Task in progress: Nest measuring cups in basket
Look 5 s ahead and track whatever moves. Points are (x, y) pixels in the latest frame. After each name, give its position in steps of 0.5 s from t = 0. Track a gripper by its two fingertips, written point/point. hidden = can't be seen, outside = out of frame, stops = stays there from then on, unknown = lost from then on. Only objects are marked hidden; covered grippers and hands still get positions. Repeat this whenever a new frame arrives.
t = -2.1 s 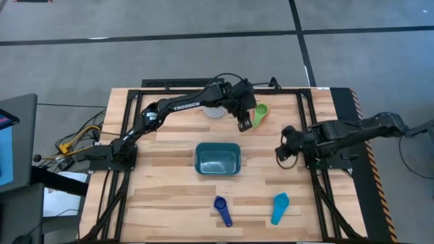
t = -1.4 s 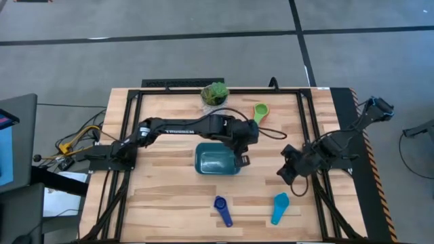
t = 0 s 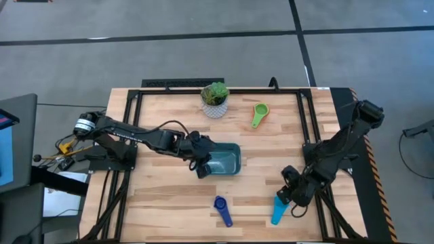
light blue measuring cup: (280, 207) (280, 207) (278, 205) (271, 184) (263, 142) (259, 115) stops
robot's left gripper: (212, 156)/(213, 158) (209, 155)/(210, 159) (210, 151)/(212, 155) (211, 149)/(213, 153) (210, 141)/(213, 145) (209, 117)/(211, 120) (207, 108)/(209, 111) (205, 105)/(207, 109) (205, 107)/(207, 111) (200, 115)/(202, 120) (193, 148)/(195, 154)
robot's right gripper: (282, 196)/(287, 192) (285, 200)/(290, 197) (282, 197)/(284, 196) (276, 176)/(277, 176) (267, 132)/(267, 132) (263, 108)/(263, 108) (263, 106)/(264, 105) (262, 105)/(266, 104) (259, 112)/(263, 110) (244, 140)/(247, 138) (229, 179)/(231, 175)

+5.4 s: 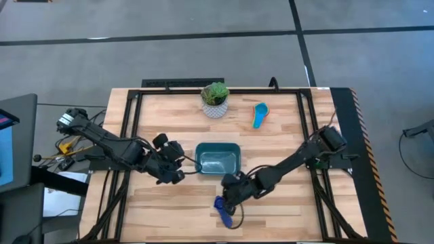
dark blue measuring cup: (222, 209) (221, 210) (220, 210) (232, 184) (251, 137) (260, 116) stops
robot's left gripper: (184, 153)/(186, 158) (175, 161)/(176, 166) (170, 163)/(172, 169) (171, 155)/(173, 161) (191, 147)/(192, 152) (193, 121)/(196, 125) (194, 116)/(197, 120) (197, 108)/(199, 111) (200, 101)/(202, 105) (195, 107)/(197, 110) (195, 108)/(197, 111)
robot's right gripper: (223, 198)/(225, 194) (221, 202)/(223, 196) (222, 198)/(223, 198) (233, 181)/(233, 181) (256, 118)/(256, 118) (269, 105)/(269, 105) (265, 106)/(266, 106) (264, 104)/(269, 103) (264, 102)/(274, 100) (265, 107)/(275, 108) (261, 107)/(269, 108)

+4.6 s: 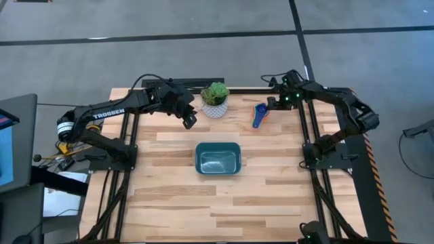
light blue measuring cup: (260, 114) (260, 114) (258, 114) (257, 114) (257, 114) (258, 115) (259, 115) (255, 115) (251, 115) (241, 124) (230, 134)
dark blue measuring cup: (260, 115) (260, 115) (258, 114) (258, 114) (258, 114) (260, 115) (260, 115) (256, 115) (253, 115) (242, 123) (232, 133)
nested green, yellow and orange measuring cups: (260, 114) (260, 114) (258, 114) (256, 114) (256, 114) (257, 115) (256, 115) (252, 115) (248, 115) (238, 124) (227, 134)
robot's left gripper: (195, 107)/(197, 111) (195, 108)/(197, 111) (195, 108)/(197, 111) (195, 107)/(197, 111) (195, 107)/(197, 111) (195, 107)/(197, 111) (194, 107)/(197, 111) (194, 107)/(197, 111) (194, 107)/(196, 110) (192, 109)/(195, 112) (185, 106)/(187, 110)
robot's right gripper: (265, 109)/(274, 109) (260, 107)/(269, 108) (258, 111)/(265, 112) (259, 111)/(265, 111) (260, 111)/(264, 112) (261, 109)/(264, 110) (261, 111)/(264, 112) (259, 108)/(262, 108) (253, 108)/(256, 107) (244, 115)/(247, 113) (233, 125)/(236, 123)

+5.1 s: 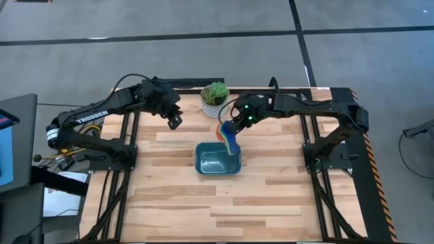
light blue measuring cup: (227, 136) (220, 153) (223, 154) (223, 155) (223, 155) (222, 154) stops
dark blue measuring cup: (229, 136) (222, 152) (225, 153) (225, 153) (225, 153) (224, 152) (222, 150) stops
nested green, yellow and orange measuring cups: (224, 136) (217, 154) (221, 156) (221, 156) (221, 156) (220, 155) stops
robot's left gripper: (181, 107)/(183, 111) (178, 108)/(181, 112) (179, 110)/(181, 114) (178, 109)/(181, 112) (178, 109)/(181, 112) (178, 109)/(181, 112) (178, 109)/(181, 112) (178, 108)/(181, 112) (174, 98)/(176, 102) (167, 108)/(169, 112) (166, 110)/(168, 113)
robot's right gripper: (230, 127)/(232, 125) (220, 144)/(223, 142) (220, 150)/(222, 146) (220, 150)/(221, 146) (219, 151)/(220, 147) (219, 149)/(220, 144) (219, 148)/(221, 142) (218, 147)/(220, 139) (218, 128)/(219, 122) (247, 118)/(247, 117) (265, 114)/(265, 113)

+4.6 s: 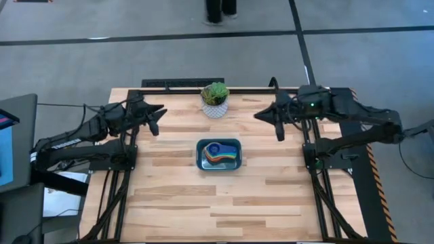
robot's left gripper: (165, 105)/(167, 109) (167, 111)/(168, 114) (166, 118)/(166, 118) (167, 124)/(167, 124) (164, 126)/(164, 126) (167, 126)/(167, 126) (171, 137)/(171, 137) (172, 144)/(172, 144) stops
robot's right gripper: (254, 117)/(254, 115) (266, 114)/(266, 114) (273, 124)/(273, 124) (282, 135)/(282, 135) (275, 141)/(275, 141) (273, 142)/(273, 142) stops

